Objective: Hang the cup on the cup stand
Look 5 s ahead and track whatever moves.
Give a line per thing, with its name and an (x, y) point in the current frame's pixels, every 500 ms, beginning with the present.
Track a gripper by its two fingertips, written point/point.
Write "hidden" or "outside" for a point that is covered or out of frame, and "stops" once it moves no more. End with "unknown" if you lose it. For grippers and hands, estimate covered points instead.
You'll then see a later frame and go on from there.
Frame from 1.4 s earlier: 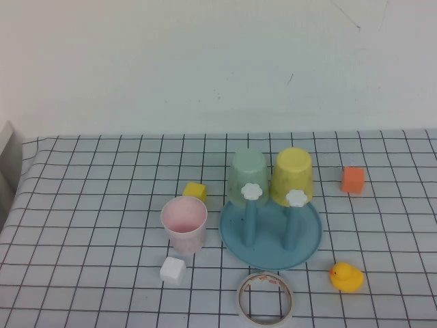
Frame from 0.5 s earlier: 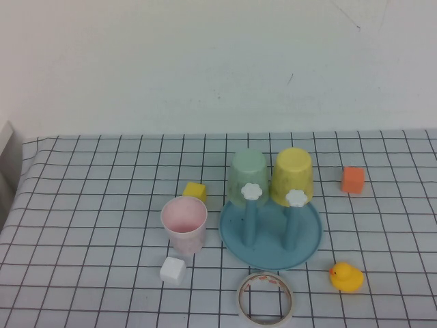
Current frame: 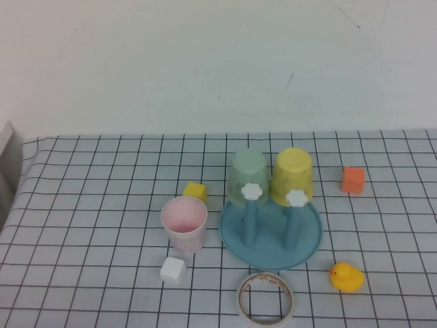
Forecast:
robot's right gripper: outside outside outside outside outside outside outside outside (402, 217)/(402, 217) (224, 224)/(224, 224) (164, 235)/(170, 230)

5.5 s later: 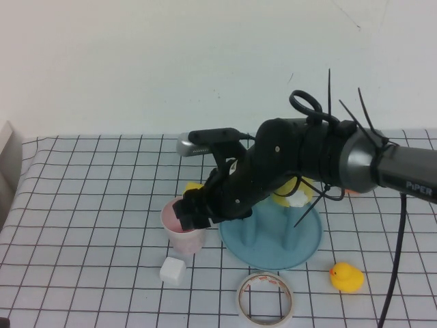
pink cup: (184, 224) (184, 224) (183, 224) (179, 223) (175, 222) (172, 221) (172, 221) (180, 222) stops
blue cup stand: (270, 228) (270, 226) (269, 225) (269, 224) (269, 224) (267, 221) (266, 221) (255, 226) stops
green cup: (249, 178) hidden hidden hidden hidden (249, 170) (249, 168) (242, 170) stops
yellow cup: (292, 177) (291, 176) (291, 175) (291, 174) (291, 174) (290, 173) (290, 173) (285, 184) stops
robot's right gripper: (183, 225)/(208, 219) (178, 218)/(204, 216) (180, 228)/(205, 225) (177, 234)/(202, 232) (166, 207)/(191, 209) (166, 208)/(191, 205) (166, 215)/(191, 211) (163, 215)/(188, 211) (164, 232)/(175, 216) (166, 227)/(172, 209) (165, 234)/(171, 217)

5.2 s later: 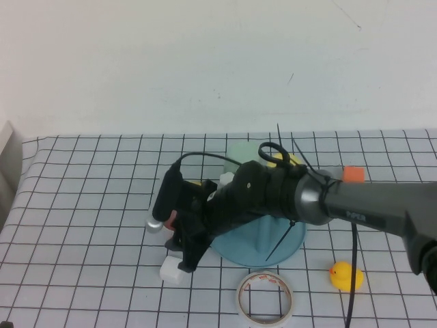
pink cup: (180, 223) (178, 212) (172, 159) (199, 139) (240, 210) (235, 208) (206, 174) (162, 202) (122, 213) (102, 226) (83, 217)
robot's left gripper: outside outside outside outside (2, 230)/(3, 230) (60, 217)/(61, 212) (101, 256)/(81, 210) (95, 244)/(71, 195) (84, 234)/(61, 186) (72, 229)/(58, 185) (66, 223)/(38, 170)
robot's right gripper: (169, 246)/(175, 229) (172, 242)/(172, 240) (143, 156)/(144, 154) (203, 167)/(204, 164) (246, 254)/(247, 250) (231, 259)/(231, 255) (201, 226)/(200, 221) (170, 262)/(169, 257) (127, 261)/(126, 257) (107, 277)/(106, 273) (87, 266)/(85, 262)

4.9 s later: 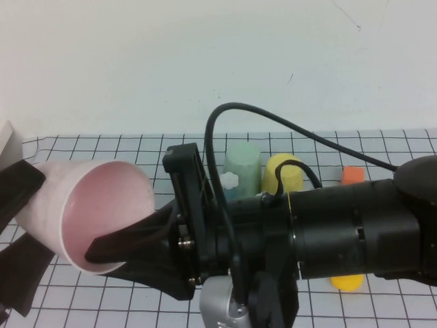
pink cup: (86, 214) (72, 229) (69, 233) (68, 234) (74, 235) (73, 228) (63, 218) (42, 185) (63, 158) (134, 144) (208, 147)
robot's left gripper: (66, 222)/(40, 171) (63, 225)/(39, 173) (57, 222)/(40, 176) (56, 222)/(40, 176) (52, 216)/(44, 181) (46, 210)/(40, 177) (30, 202)/(26, 169) outside outside/(17, 112) (100, 93)/(133, 102) (216, 112)/(245, 140)
robot's right gripper: (89, 264)/(87, 260) (72, 288)/(70, 284) (65, 295)/(62, 288) (68, 293)/(64, 286) (77, 301)/(65, 277) (97, 278)/(84, 237) (110, 255)/(107, 210) (133, 265)/(134, 224) (236, 191)/(237, 189) (373, 171)/(373, 171) outside

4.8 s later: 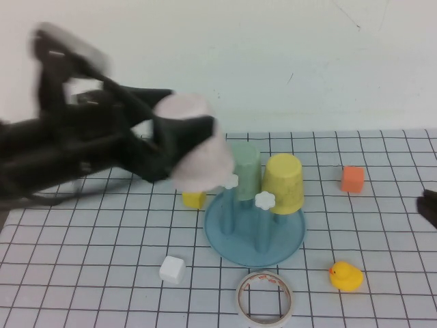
pink cup: (194, 142) (229, 153) (226, 163) (223, 176) (227, 196) (223, 195) stops
robot's left gripper: (183, 102)/(215, 122) (226, 118)/(253, 144) (237, 128)/(260, 153) (230, 145)/(252, 169) (214, 150)/(245, 171) (185, 55)/(199, 67) outside outside (9, 237)/(9, 237) (66, 283)/(67, 283) (17, 285)/(18, 285)
robot's right gripper: (419, 203)/(419, 203) outside outside outside outside outside outside outside outside stops

